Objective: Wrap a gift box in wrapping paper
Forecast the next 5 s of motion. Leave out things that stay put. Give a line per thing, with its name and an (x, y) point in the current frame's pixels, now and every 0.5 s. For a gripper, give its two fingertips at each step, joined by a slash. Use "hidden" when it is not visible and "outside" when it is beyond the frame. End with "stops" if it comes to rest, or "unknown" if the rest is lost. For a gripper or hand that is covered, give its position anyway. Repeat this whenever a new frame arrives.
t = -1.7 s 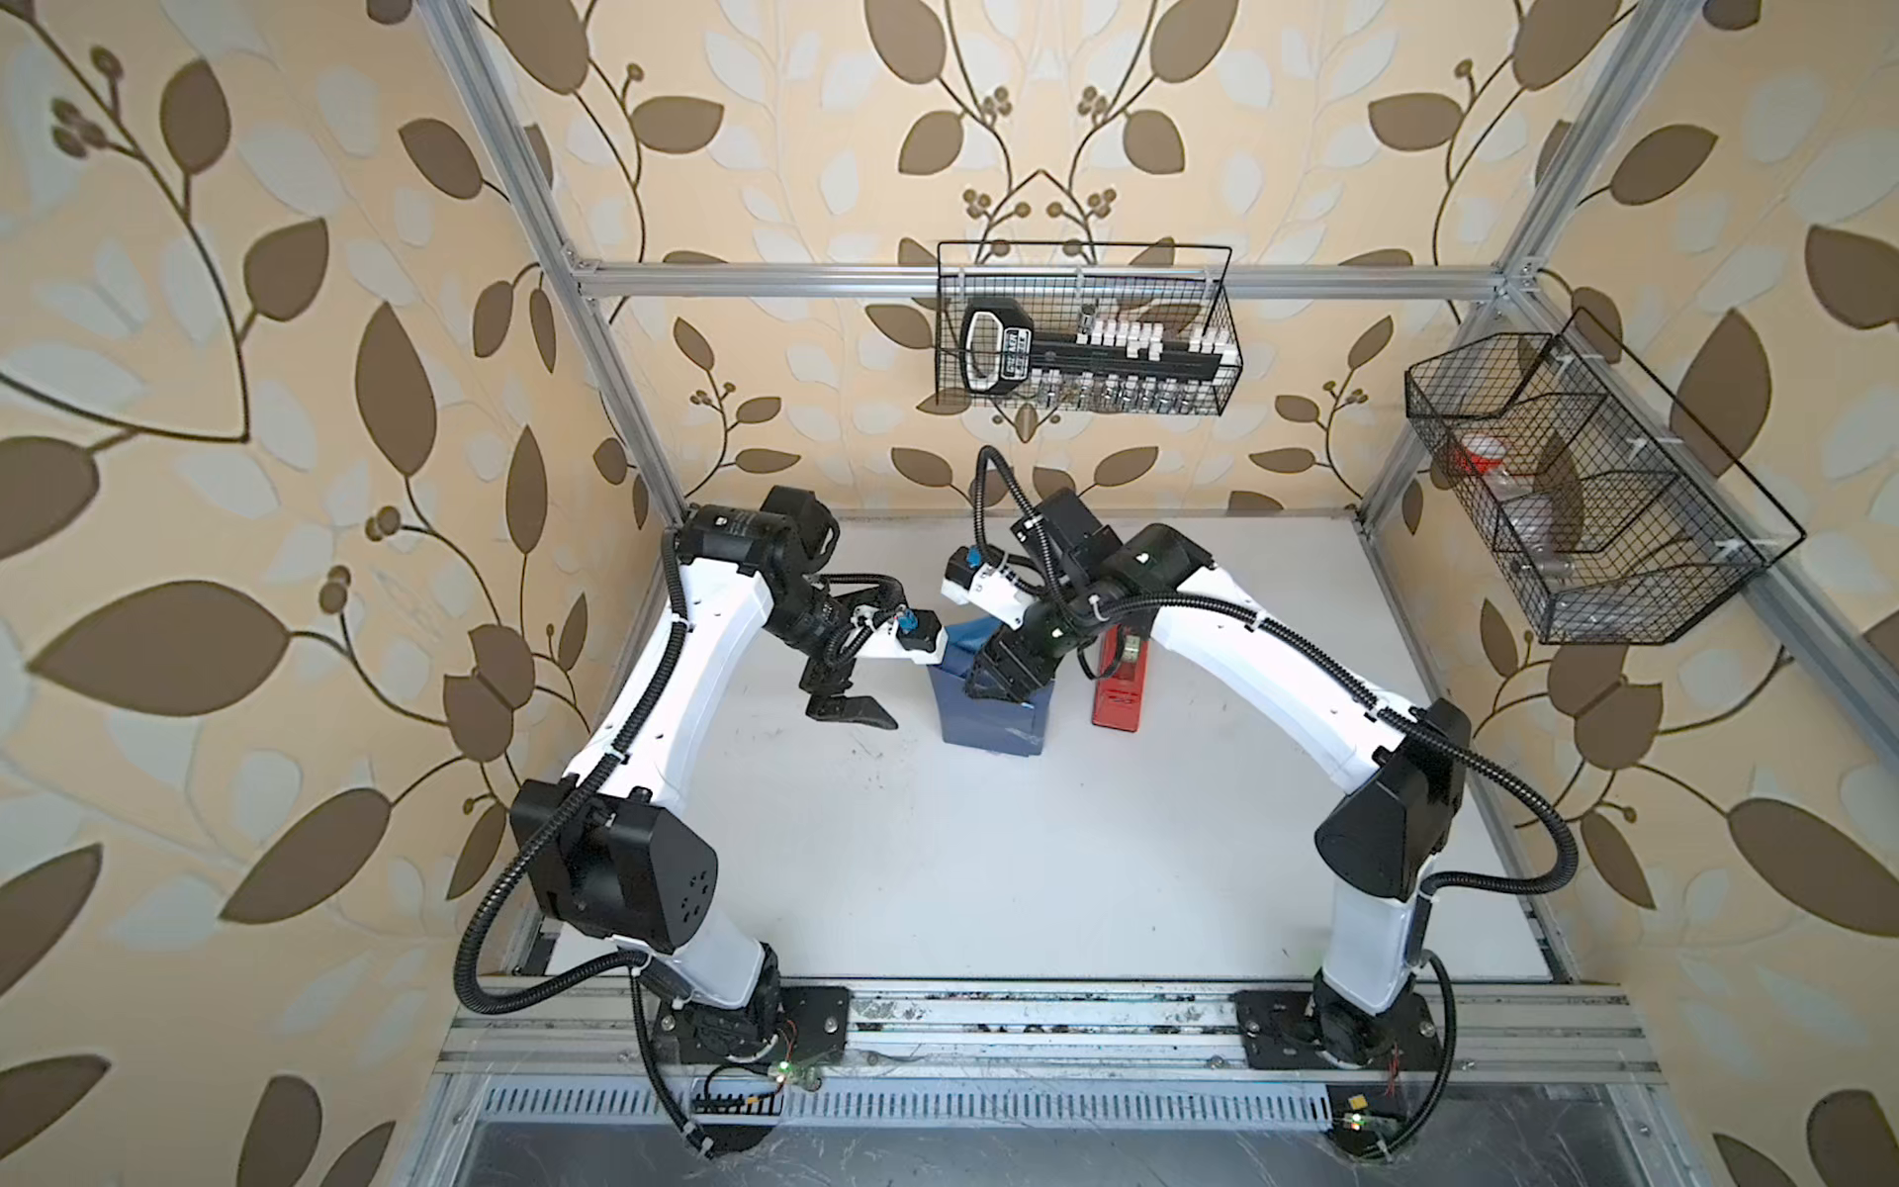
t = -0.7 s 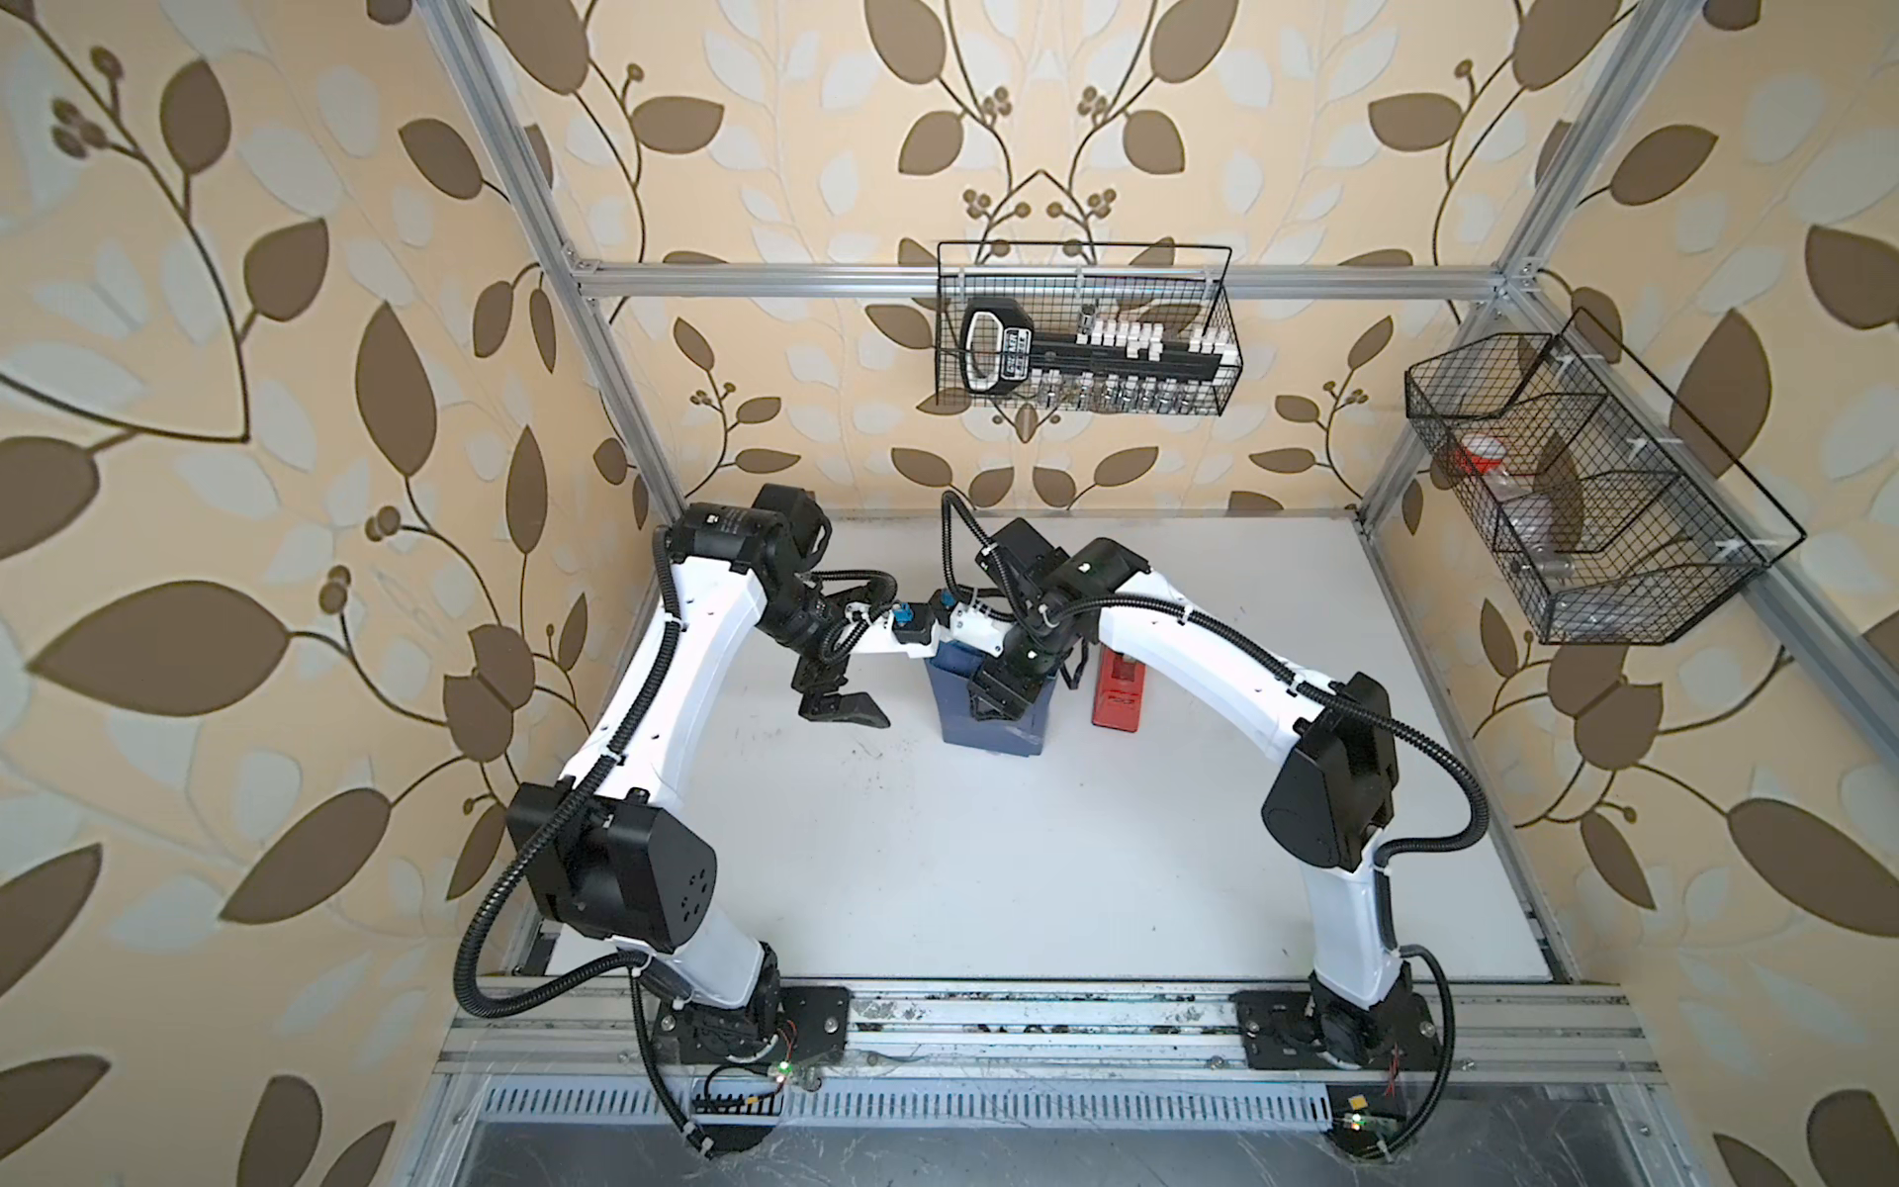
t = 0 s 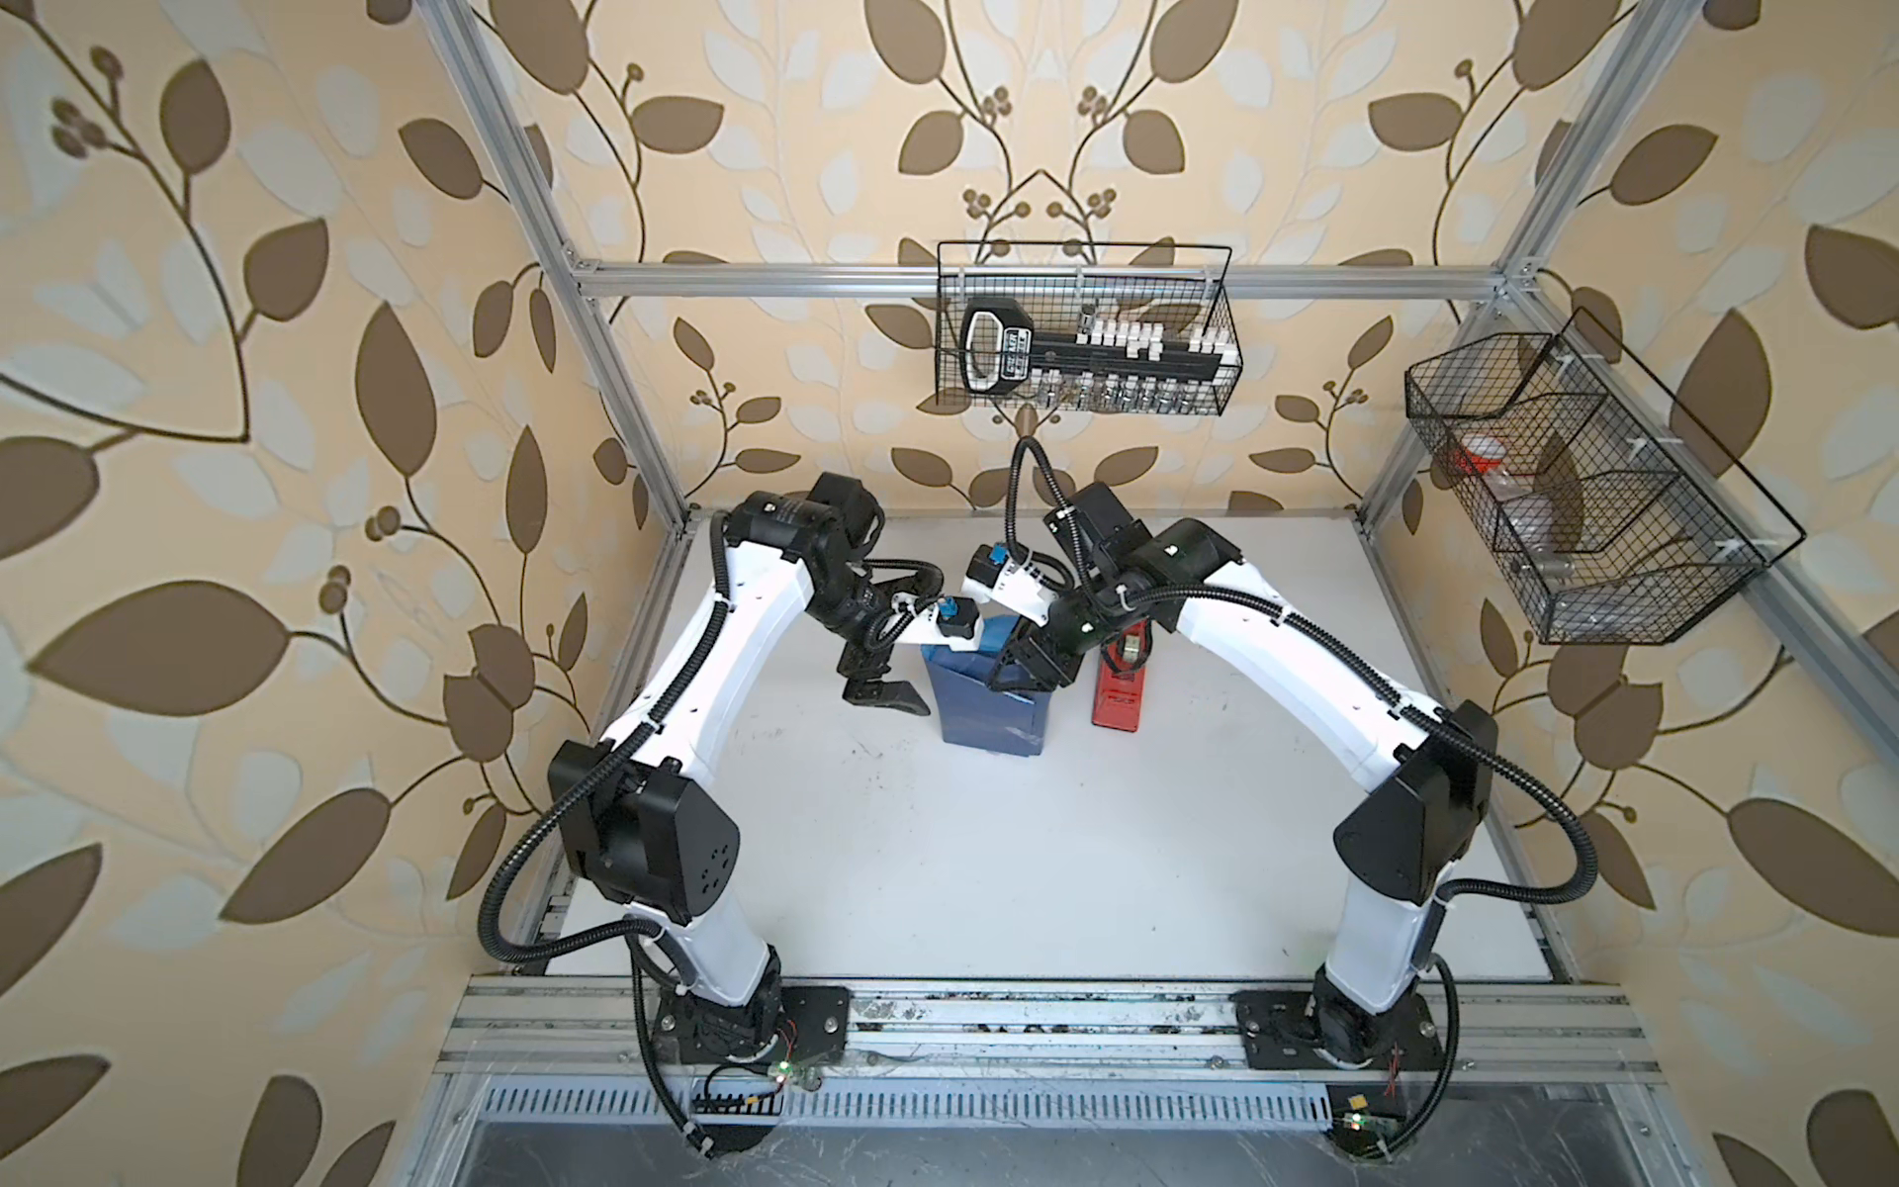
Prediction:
robot's left gripper: (947, 634)/(925, 711) (1007, 648)/(977, 719) (1020, 661)/(989, 722) (1008, 683)/(981, 726) (1018, 661)/(983, 723) (1013, 686)/(985, 733) (1004, 691)/(989, 717) (991, 710)/(990, 712) stops
robot's right gripper: (990, 683)/(1002, 660) (1043, 633)/(1065, 615) (1048, 627)/(1066, 617) (1040, 638)/(1057, 627) (1042, 646)/(1059, 635) (1046, 646)/(1063, 636) (1042, 652)/(1059, 642) (1019, 619)/(1033, 609) (997, 632)/(997, 632) (995, 689)/(996, 688) (995, 688)/(996, 688)

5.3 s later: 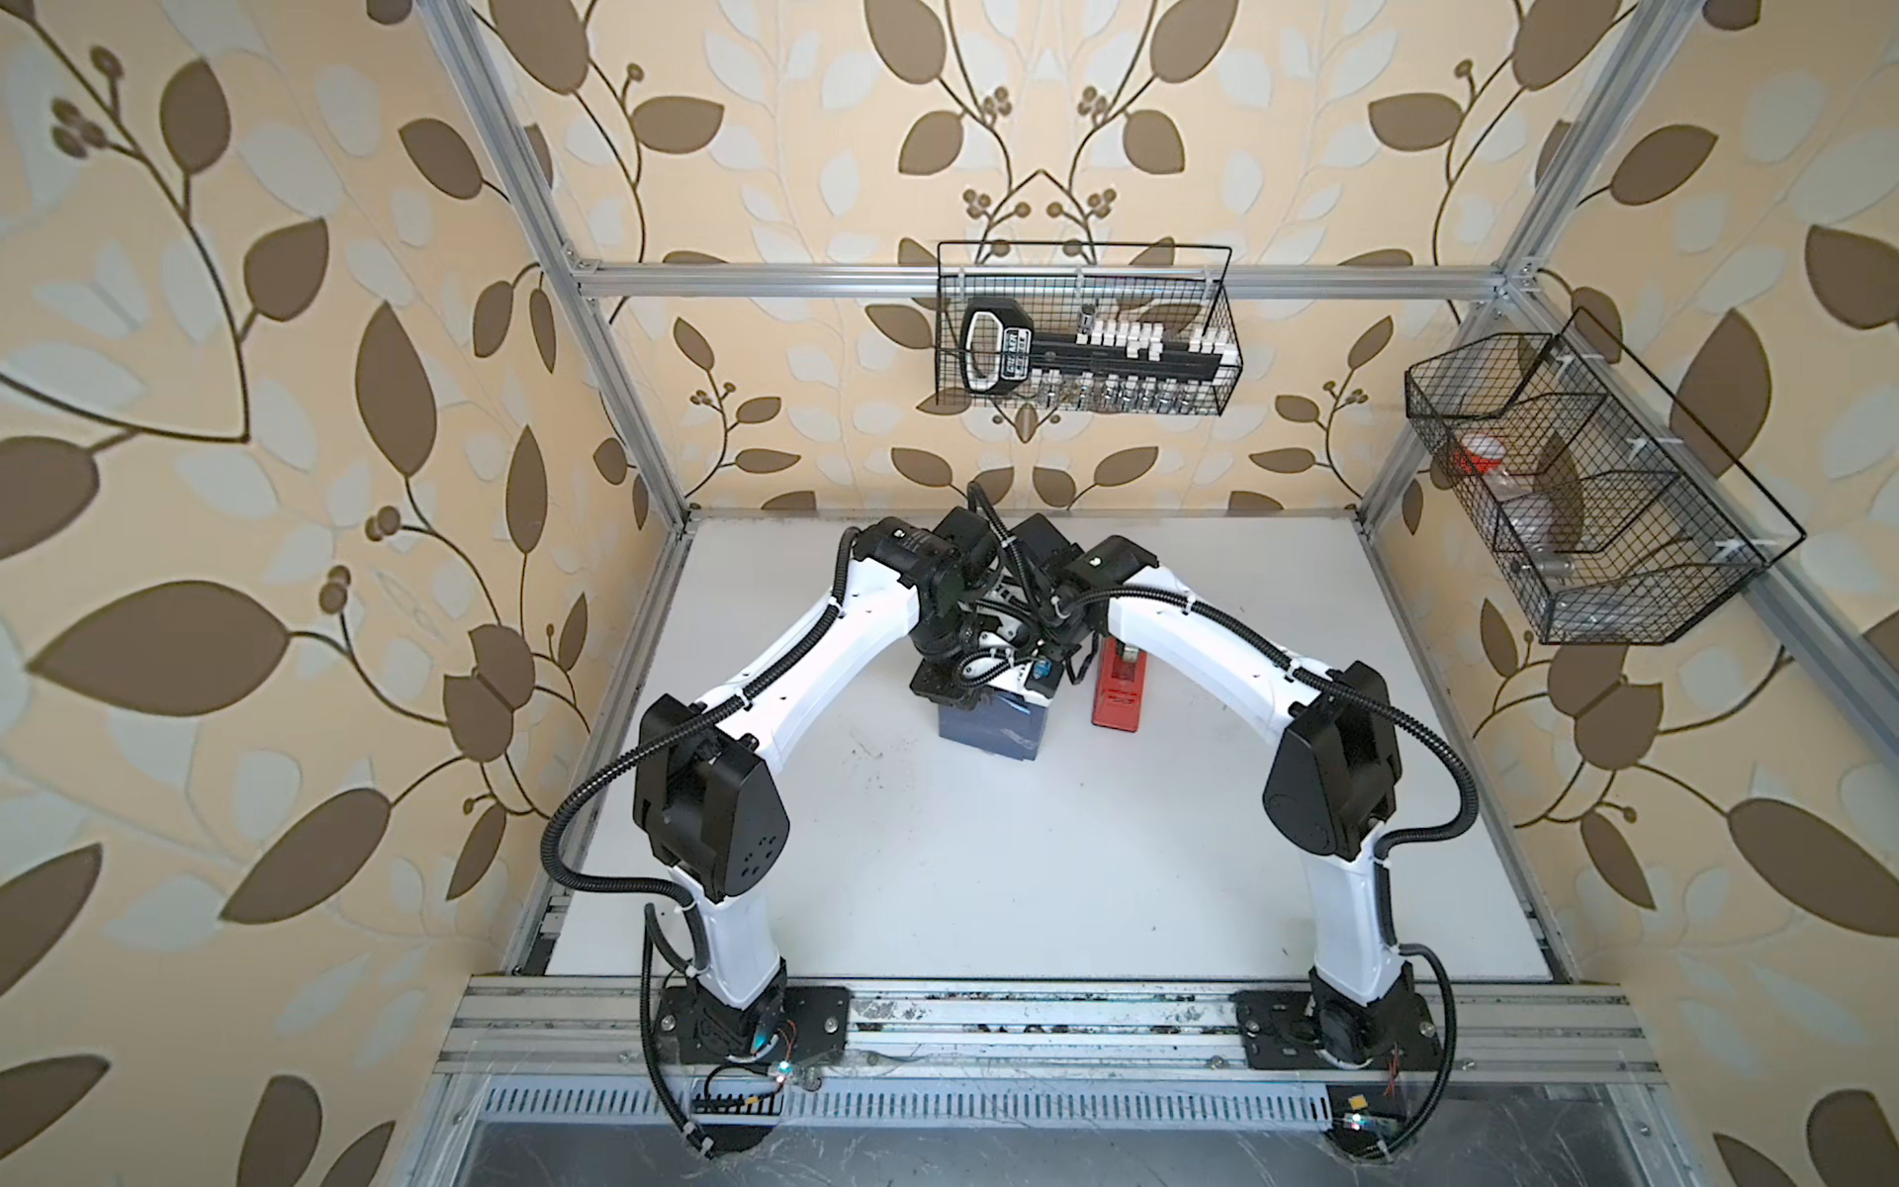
robot's left gripper: (987, 700)/(987, 702) (994, 691)/(993, 693) (995, 711)/(995, 713) (1000, 701)/(1000, 703) (997, 707)/(996, 709) (995, 712)/(992, 725) (906, 590)/(926, 624) (908, 679)/(910, 679) (942, 693)/(943, 693) (932, 698)/(933, 697) (962, 682)/(963, 681)
robot's right gripper: (995, 687)/(996, 687) (1049, 603)/(1066, 593) (1068, 676)/(1082, 672) (1033, 665)/(1042, 662) (1029, 666)/(1037, 664) (1037, 661)/(1044, 660) (1073, 665)/(1081, 665) (1064, 670)/(1072, 670) (1063, 681)/(1071, 682) (1061, 705)/(1070, 705) (1050, 707)/(1058, 707)

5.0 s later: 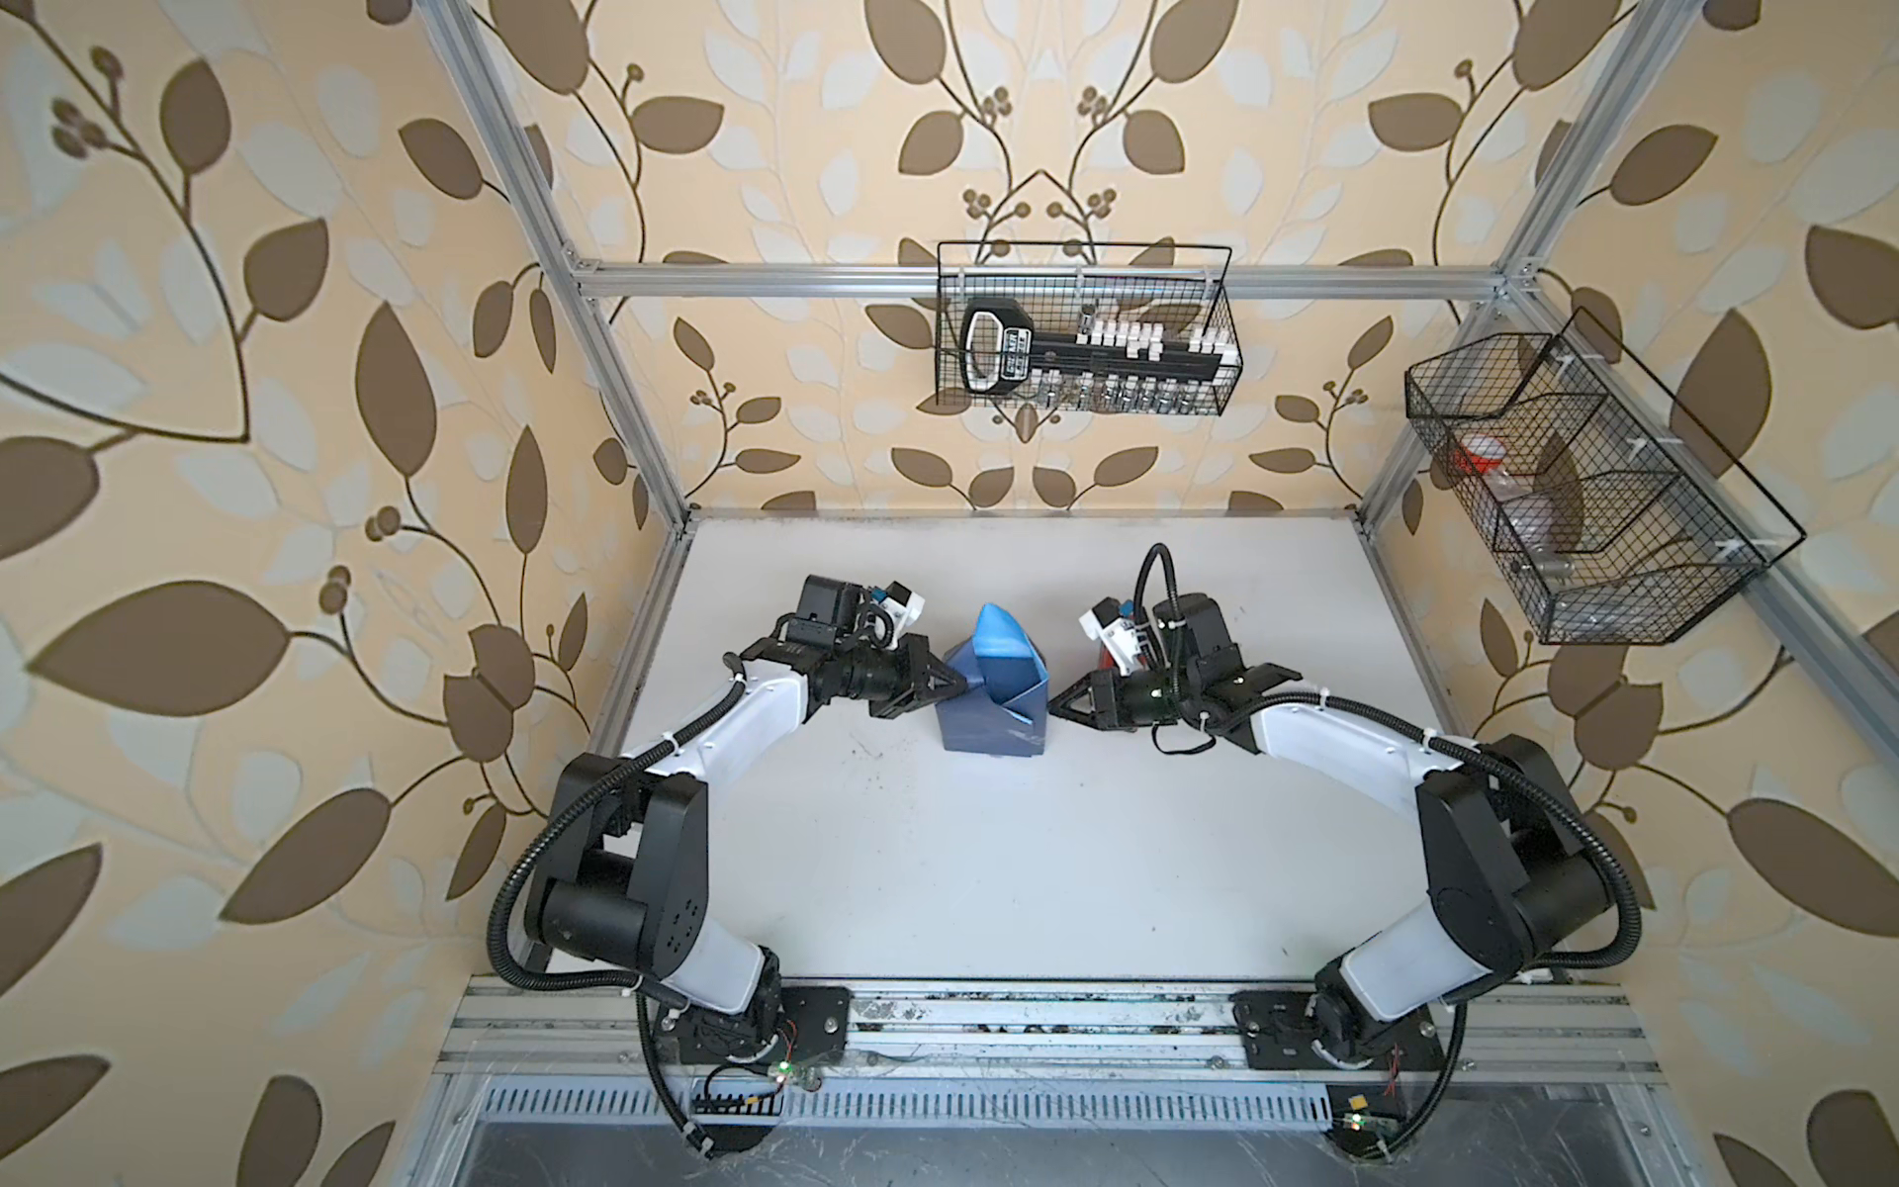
robot's left gripper: (962, 682)/(963, 681) (965, 684)/(966, 684) (967, 690)/(968, 689) (966, 691)/(967, 690) (966, 688)/(967, 688) (966, 688)/(967, 688) (966, 685)/(968, 684) (926, 633)/(927, 633) (971, 674)/(972, 674) (983, 686)/(984, 685) (982, 685)/(983, 685)
robot's right gripper: (1050, 707)/(1058, 707) (1052, 702)/(1060, 703) (1028, 688)/(1035, 689) (1032, 673)/(1038, 675) (1048, 705)/(1055, 705) (1013, 699)/(1020, 700) (1005, 691)/(1012, 690) (1009, 688)/(1016, 687) (1006, 691)/(1013, 690) (1004, 692)/(1011, 691) (988, 689)/(995, 689)

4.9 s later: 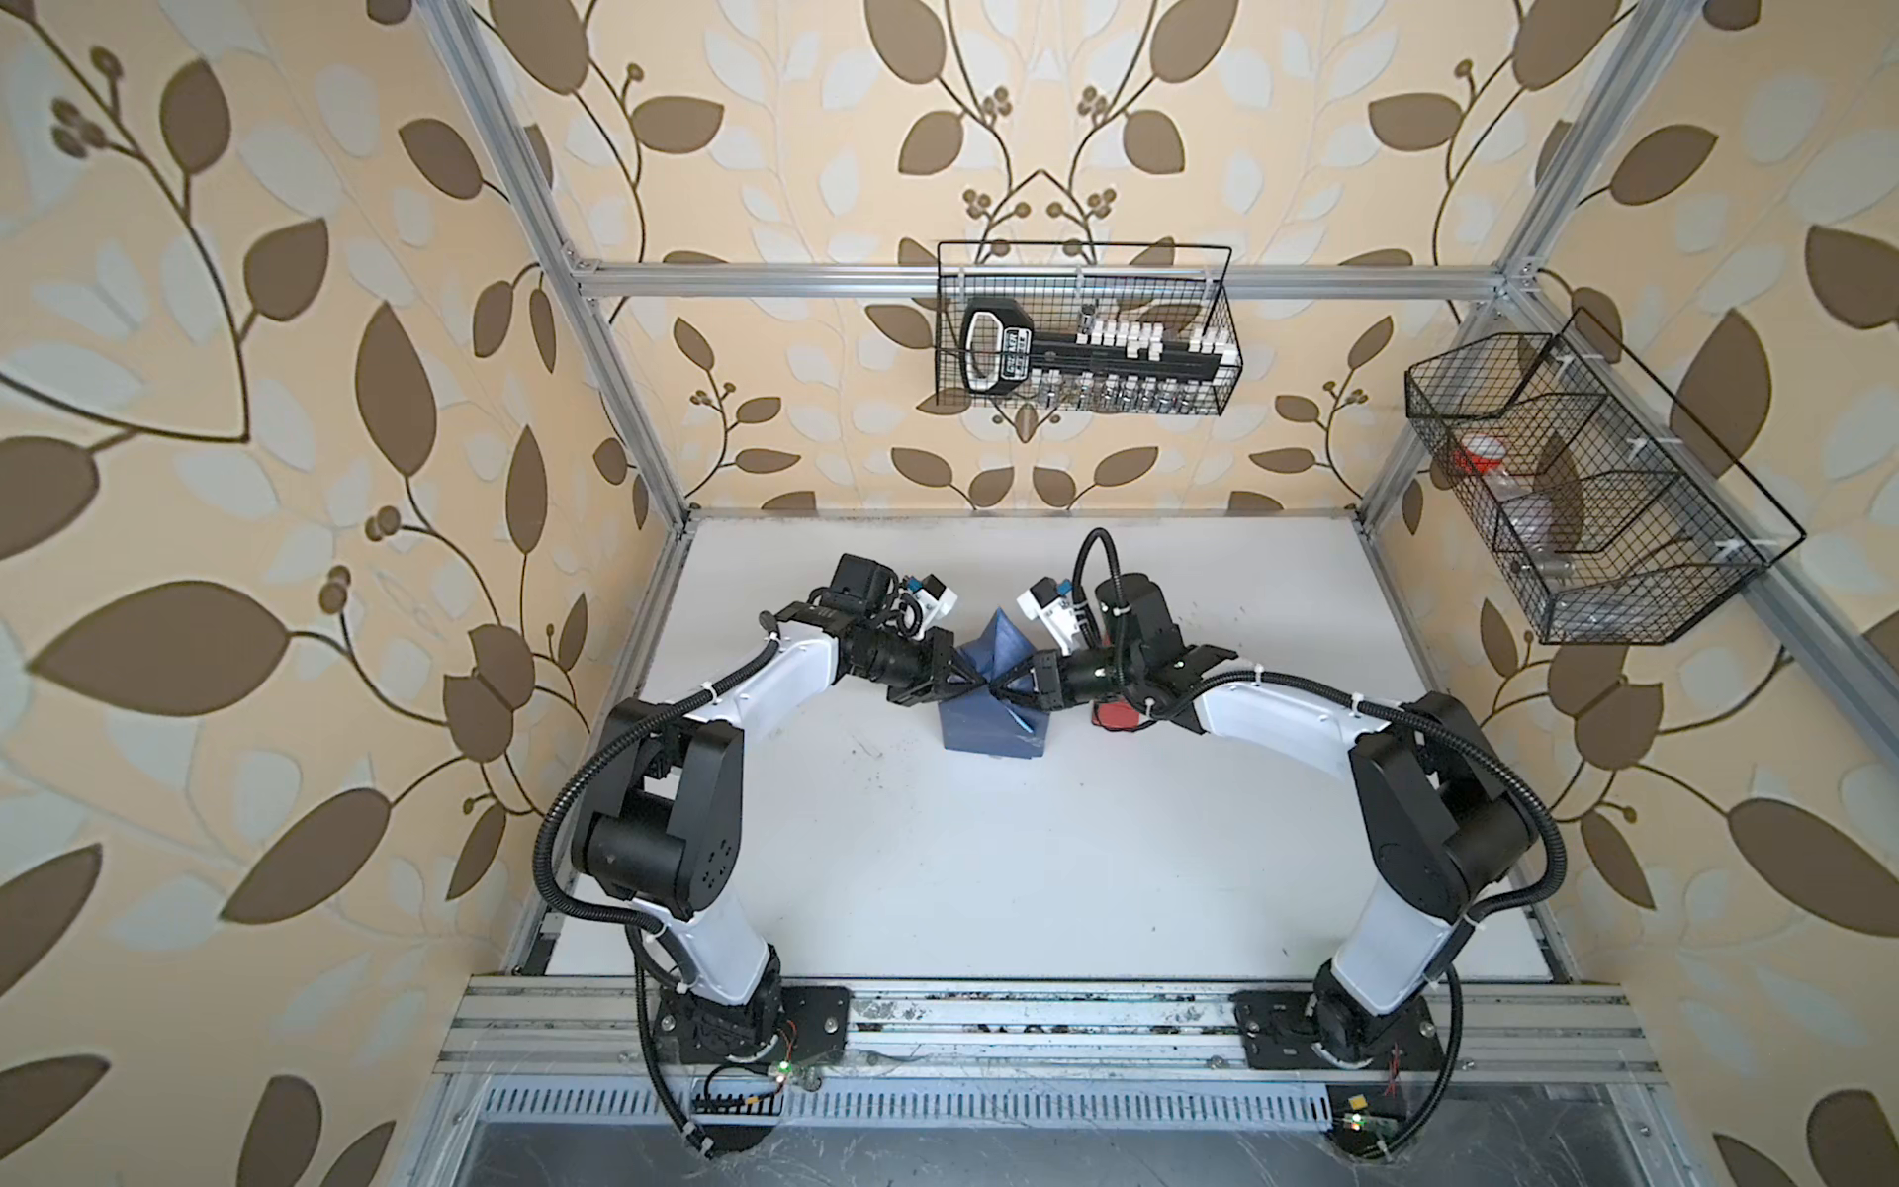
robot's left gripper: (982, 685)/(983, 685) (952, 604)/(970, 606) (943, 650)/(949, 673) (980, 656)/(979, 673) (982, 656)/(981, 667) (969, 650)/(970, 660) (978, 667)/(982, 676) (981, 676)/(983, 683) (977, 670)/(980, 677) (954, 616)/(963, 635) (909, 616)/(919, 624)

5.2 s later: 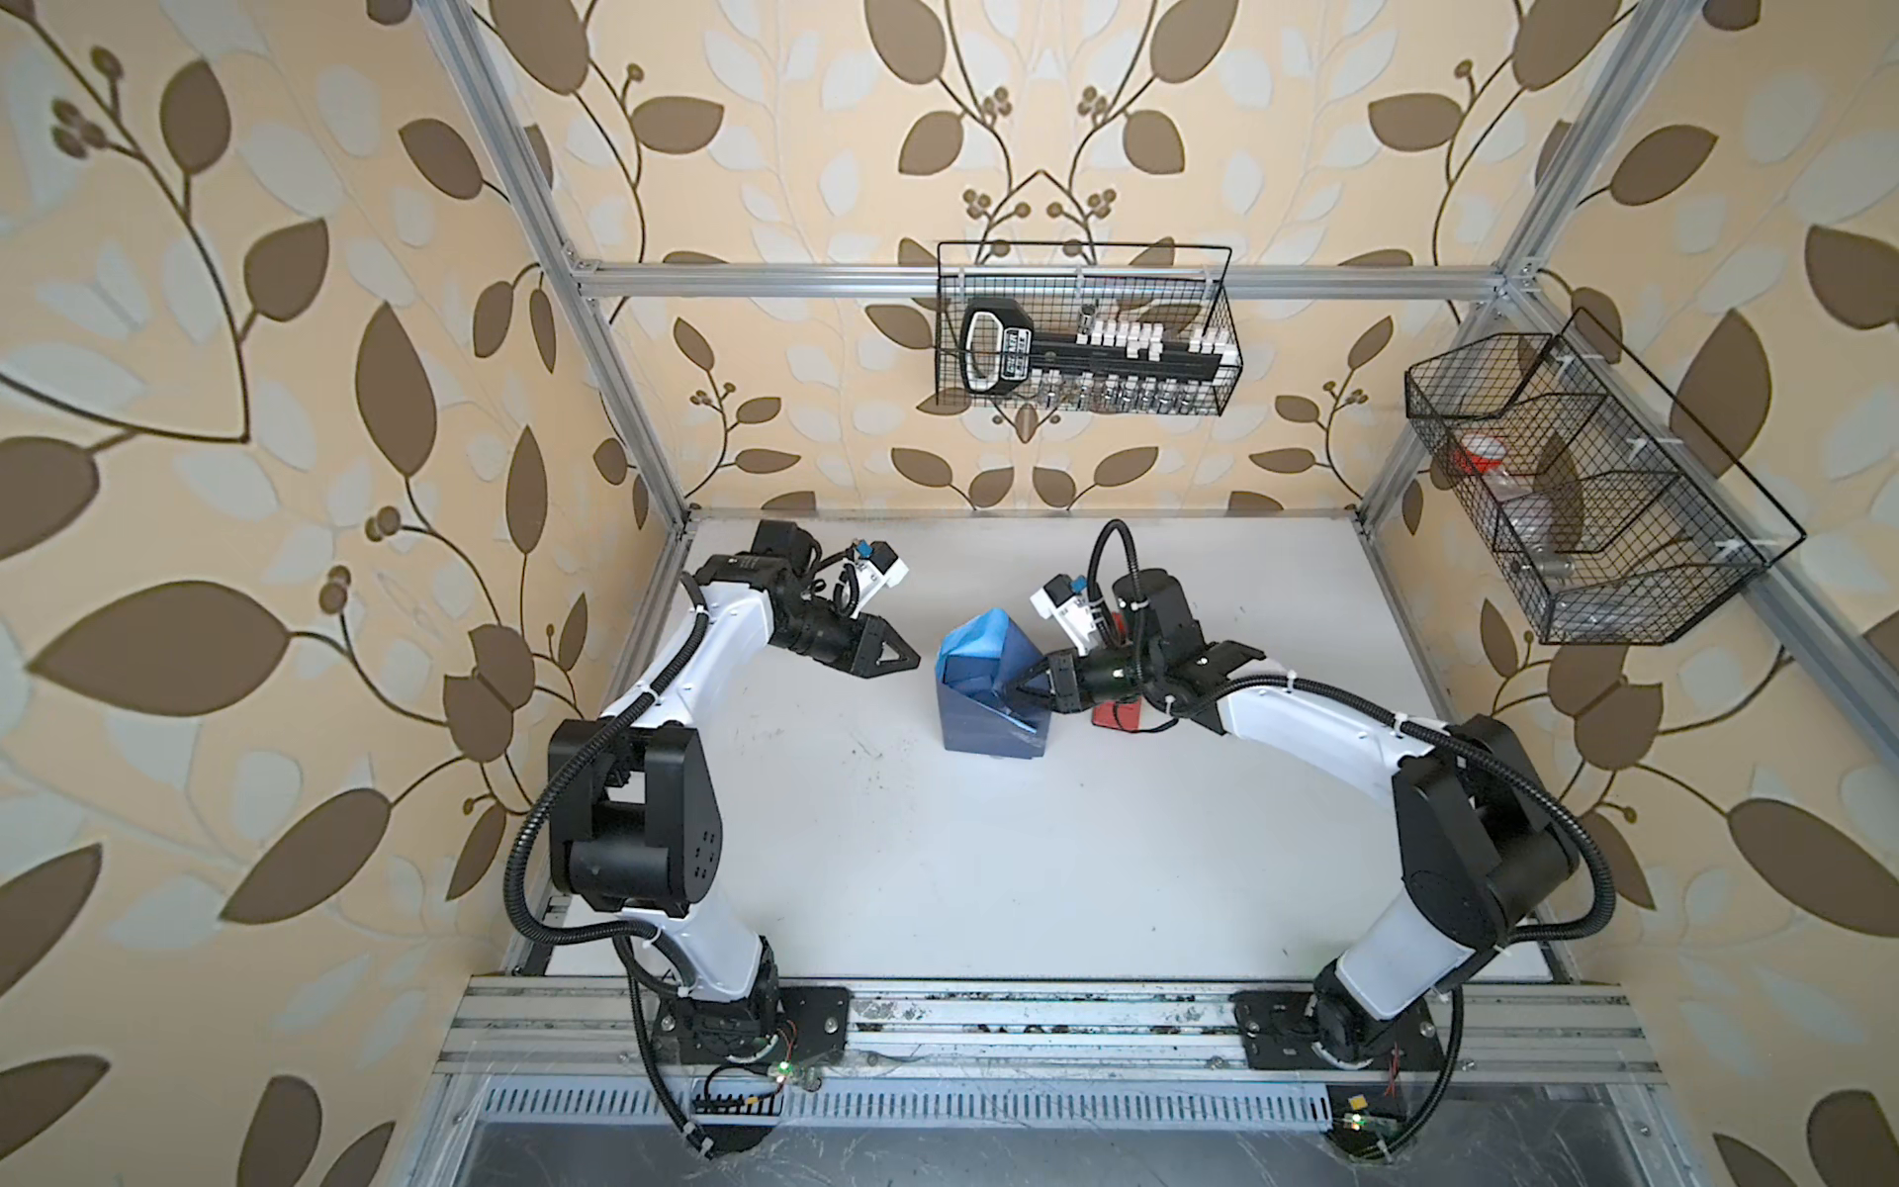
robot's left gripper: (910, 659)/(917, 661) (948, 689)/(954, 689) (952, 685)/(959, 685) (952, 688)/(959, 688) (952, 686)/(960, 686) (910, 623)/(933, 644) (920, 651)/(920, 653) (939, 650)/(940, 651) (962, 654)/(962, 655) (954, 650)/(954, 651) (982, 674)/(982, 676)
robot's right gripper: (1005, 689)/(1012, 688) (1024, 690)/(1030, 688) (977, 630)/(982, 628) (978, 657)/(979, 657) (972, 639)/(979, 636) (976, 634)/(1001, 633) (989, 639)/(990, 639) (977, 642)/(978, 642) (966, 629)/(966, 630) (1013, 632)/(1014, 632) (1042, 677)/(1042, 677)

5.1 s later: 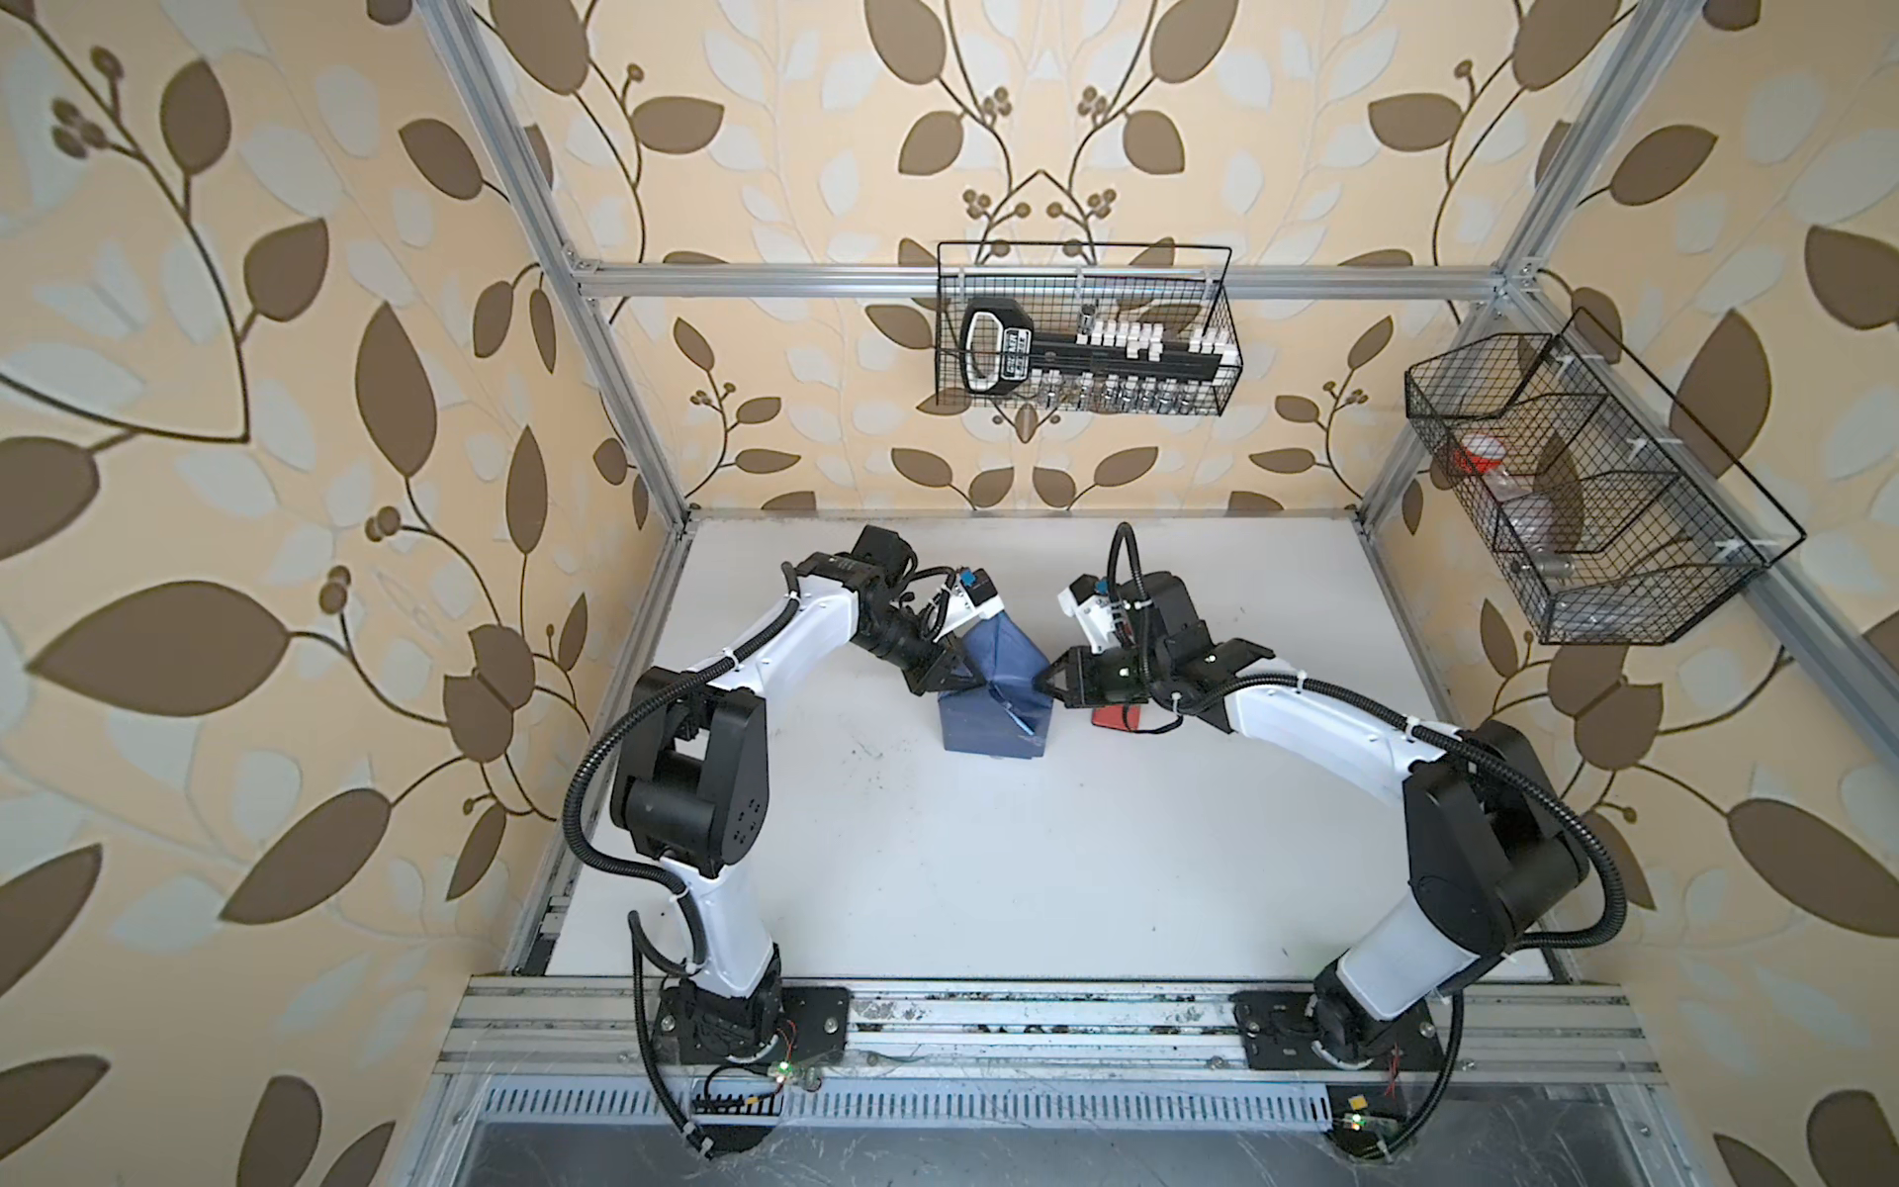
robot's right gripper: (1035, 683)/(1036, 683) (1015, 687)/(1015, 687) (1011, 676)/(1012, 676) (988, 690)/(988, 689) (995, 682)/(995, 682) (992, 684)/(994, 684) (1053, 670)/(1071, 628) (1023, 752)/(1038, 696) (1013, 708)/(1018, 689) (1001, 697)/(1007, 673) (992, 691)/(999, 665)

